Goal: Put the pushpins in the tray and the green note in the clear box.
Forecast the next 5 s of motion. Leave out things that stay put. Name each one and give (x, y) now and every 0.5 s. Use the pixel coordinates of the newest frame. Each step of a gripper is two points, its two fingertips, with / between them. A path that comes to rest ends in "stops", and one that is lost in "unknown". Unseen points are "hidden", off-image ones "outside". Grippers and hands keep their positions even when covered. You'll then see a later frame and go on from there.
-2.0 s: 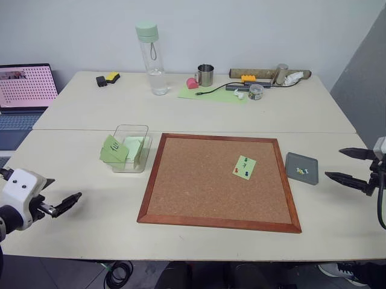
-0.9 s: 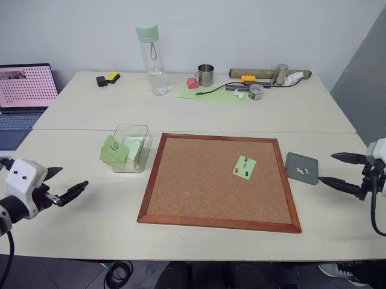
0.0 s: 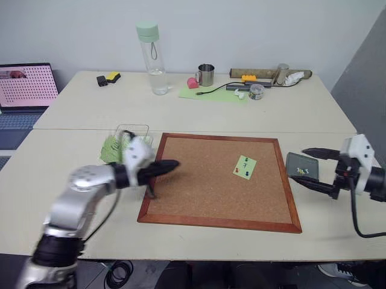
green pushpin: (246, 160) (246, 160) (246, 160) (246, 160) (246, 159) (246, 157) (244, 159) (241, 172) stops
left gripper: (179, 163)/(178, 165) (217, 179)/(215, 182) stops
right gripper: (302, 151)/(290, 176) (264, 146)/(252, 165) (253, 146)/(243, 161) (247, 153)/(244, 158) (246, 156)/(244, 158) (246, 154)/(245, 156) (250, 151)/(248, 153) (260, 152)/(259, 154) (249, 161)/(245, 172) (245, 166)/(240, 177) (245, 166)/(240, 177)

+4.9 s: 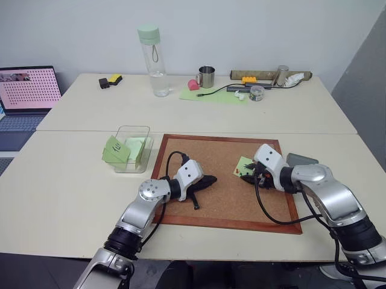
green pushpin: (241, 175) (242, 175) (242, 175) (242, 175) (238, 175) (272, 160) (300, 168) hidden (305, 172) stops
right gripper: (245, 166)/(240, 177) (244, 167)/(238, 177) (243, 170)/(239, 176) (242, 172)/(240, 175) (238, 172)/(236, 175) (272, 157)/(269, 159) (300, 163)/(298, 164) (285, 157)/(281, 167) (261, 160)/(255, 173) (249, 166)/(243, 177) (244, 168)/(243, 172)

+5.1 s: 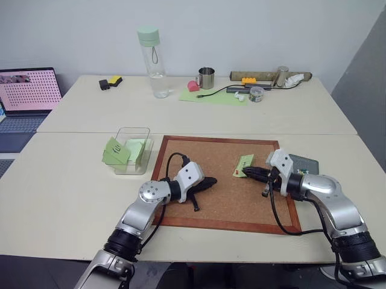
green paper note: (244, 166) (245, 168) (246, 168) (246, 169) (246, 169) (245, 169) (244, 164) (243, 158) (238, 157) (234, 158) (234, 157)
blue pushpin: (244, 172) hidden hidden hidden (303, 168) (303, 168) hidden hidden hidden hidden hidden
red pushpin: (238, 172) (238, 172) (238, 172) (238, 172) (238, 172) (236, 172) (235, 171) (235, 170) (231, 172) stops
left gripper: (217, 179)/(216, 182) (217, 179)/(216, 182) (218, 179)/(216, 182) (217, 179)/(216, 182) (217, 179)/(216, 182) (217, 179)/(215, 182) (215, 172)/(217, 174) (214, 159)/(221, 162) (224, 154)/(234, 156) (237, 157)/(245, 158) (240, 155)/(242, 156)
right gripper: (244, 169)/(242, 171) (262, 162)/(257, 167) (285, 157)/(276, 164) (285, 153)/(274, 166) (246, 159)/(237, 173) (235, 167)/(232, 172) (234, 169)/(233, 171) (233, 168)/(232, 171) (229, 171)/(229, 174) stops

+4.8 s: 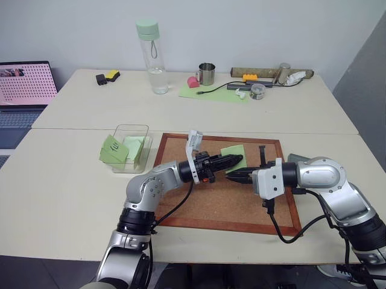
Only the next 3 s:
green paper note: (234, 158) (233, 156) (230, 155) (229, 154) (223, 147) (174, 130) (122, 123)
red pushpin: (228, 174) (229, 171) (271, 165) (304, 163) (298, 170) (298, 171) (301, 172)
left gripper: (241, 156)/(243, 157) (238, 154)/(239, 155) (236, 151)/(238, 152) (236, 148)/(237, 149) (229, 141)/(231, 142) (179, 124)/(182, 125) (127, 117)/(129, 119)
right gripper: (226, 174)/(226, 177) (227, 169)/(227, 172) (271, 163)/(270, 165) (307, 158)/(303, 161) (302, 148)/(293, 159) (275, 126)/(266, 147) (249, 119)/(243, 143)

